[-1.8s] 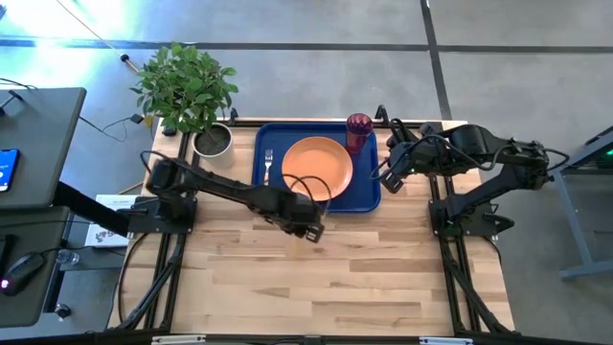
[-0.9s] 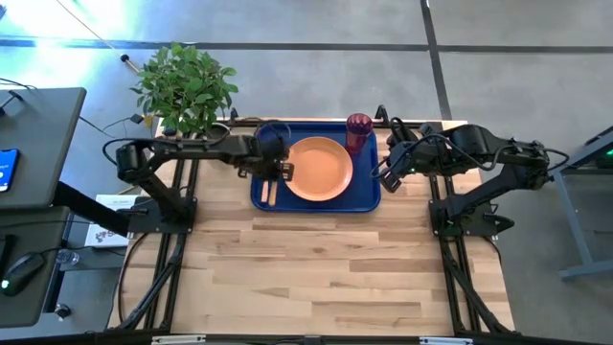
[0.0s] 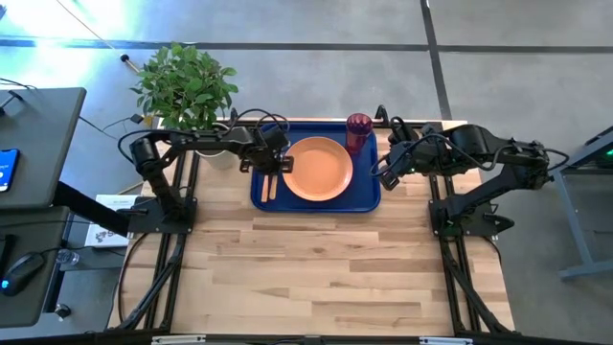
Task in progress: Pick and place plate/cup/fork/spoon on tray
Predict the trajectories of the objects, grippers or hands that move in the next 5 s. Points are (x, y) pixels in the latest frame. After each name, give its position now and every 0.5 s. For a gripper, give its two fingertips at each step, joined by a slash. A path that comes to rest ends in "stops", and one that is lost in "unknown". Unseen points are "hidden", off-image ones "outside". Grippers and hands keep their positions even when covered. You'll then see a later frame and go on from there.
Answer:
robot's left gripper: (274, 174)/(276, 174) (276, 179)/(278, 179) (277, 179)/(279, 179) (276, 179)/(281, 179) (275, 174)/(281, 174) (278, 163)/(283, 163) (275, 155)/(278, 158) (268, 183)/(268, 189) (252, 198)/(250, 204) (246, 203)/(244, 209) (245, 205)/(243, 210)
robot's right gripper: (384, 157)/(390, 151) (384, 157)/(390, 152) (384, 157)/(390, 152) (384, 157)/(390, 152) (384, 157)/(390, 152) (381, 157)/(386, 152) (375, 156)/(381, 151) (368, 153)/(374, 148) (363, 152)/(368, 146) (390, 128)/(395, 123) (408, 144)/(411, 138)

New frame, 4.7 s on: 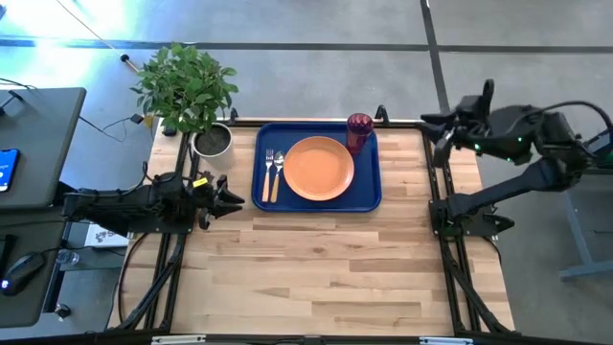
robot's right gripper: (411, 123)/(416, 118) (404, 161)/(406, 155) (404, 192)/(403, 186) (391, 215)/(389, 209) stops

